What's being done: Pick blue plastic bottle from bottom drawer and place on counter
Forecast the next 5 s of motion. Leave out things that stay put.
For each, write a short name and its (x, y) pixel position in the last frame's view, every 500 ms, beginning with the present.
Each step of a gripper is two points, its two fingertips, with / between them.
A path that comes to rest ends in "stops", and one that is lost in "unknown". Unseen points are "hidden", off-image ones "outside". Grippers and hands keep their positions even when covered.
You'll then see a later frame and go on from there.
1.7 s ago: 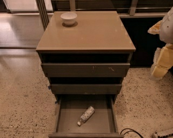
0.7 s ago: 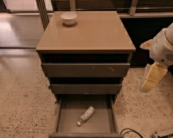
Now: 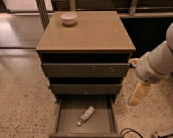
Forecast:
robot gripper: (128, 61)/(131, 105) (125, 67)/(128, 111) (120, 73)/(124, 114) (114, 78)/(117, 117) (108, 85)/(111, 123) (107, 90)/(110, 126) (101, 95)/(105, 129) (94, 100)/(97, 133) (88, 104)/(90, 134) (87, 108)/(84, 137) (86, 110)/(82, 137)

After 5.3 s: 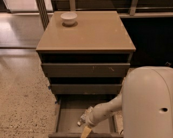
clear plastic water bottle: (86, 116) (86, 116) (86, 116) (86, 116) (86, 116) (86, 116) (86, 116) (86, 116) (87, 115) (86, 119) (87, 119)
robot gripper: (86, 110)/(82, 137) (88, 111)/(86, 137) (88, 110)/(86, 134) (86, 108)/(86, 131) (86, 106)/(86, 128) (85, 106)/(86, 127) (84, 106)/(85, 126) (85, 107)/(86, 126) (87, 107)/(88, 127) (86, 112)/(86, 124) (86, 113)/(85, 122)

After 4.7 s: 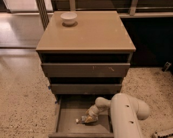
clear plastic water bottle: (87, 119) (87, 119) (87, 120) (87, 120) (84, 118) (80, 115) (76, 112) (74, 107) (74, 103) (73, 98) (69, 89)
robot gripper: (86, 113)/(85, 122) (86, 113)/(85, 122) (86, 114)/(85, 123) (85, 114)/(85, 123) (83, 112)/(83, 121) (80, 110)/(80, 119) (76, 107)/(78, 117) (75, 101)/(76, 112) (74, 97)/(75, 108) (73, 92)/(74, 103) (70, 82)/(72, 94)

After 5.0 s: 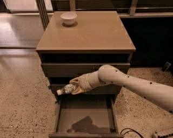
clear plastic water bottle: (69, 89) (66, 78) (62, 69) (58, 61) (58, 49) (60, 34) (61, 31) (62, 32) (64, 33) (69, 31) (74, 31)
robot gripper: (70, 82)/(72, 94) (65, 71)/(68, 84) (62, 62)/(66, 75) (58, 53)/(63, 67) (58, 40)/(63, 55) (59, 26)/(63, 41) (60, 23)/(64, 37) (61, 24)/(66, 39) (63, 26)/(68, 40) (68, 25)/(73, 37) (74, 24)/(78, 37)

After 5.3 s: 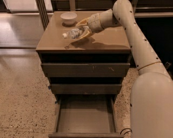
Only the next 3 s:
clear plastic water bottle: (76, 33) (76, 37) (76, 39) (76, 38) (77, 37) stops
robot gripper: (76, 26)/(79, 39) (76, 30)/(79, 43) (76, 31)/(78, 44) (76, 30)/(78, 43) (77, 24)/(81, 47) (78, 18)/(84, 51) (78, 14)/(85, 47)

